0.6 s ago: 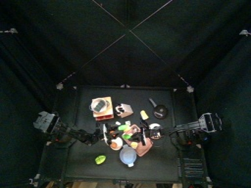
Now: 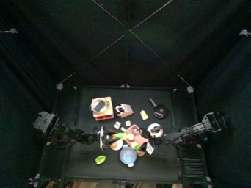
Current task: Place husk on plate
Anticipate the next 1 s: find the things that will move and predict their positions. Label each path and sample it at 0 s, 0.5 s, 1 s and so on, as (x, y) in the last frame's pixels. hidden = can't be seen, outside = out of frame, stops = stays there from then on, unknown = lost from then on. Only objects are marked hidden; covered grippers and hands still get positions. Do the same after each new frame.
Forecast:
toy corn cob with green husk: (121, 136) (122, 146) (123, 147)
robot's left gripper: (115, 141) (117, 146) (117, 146)

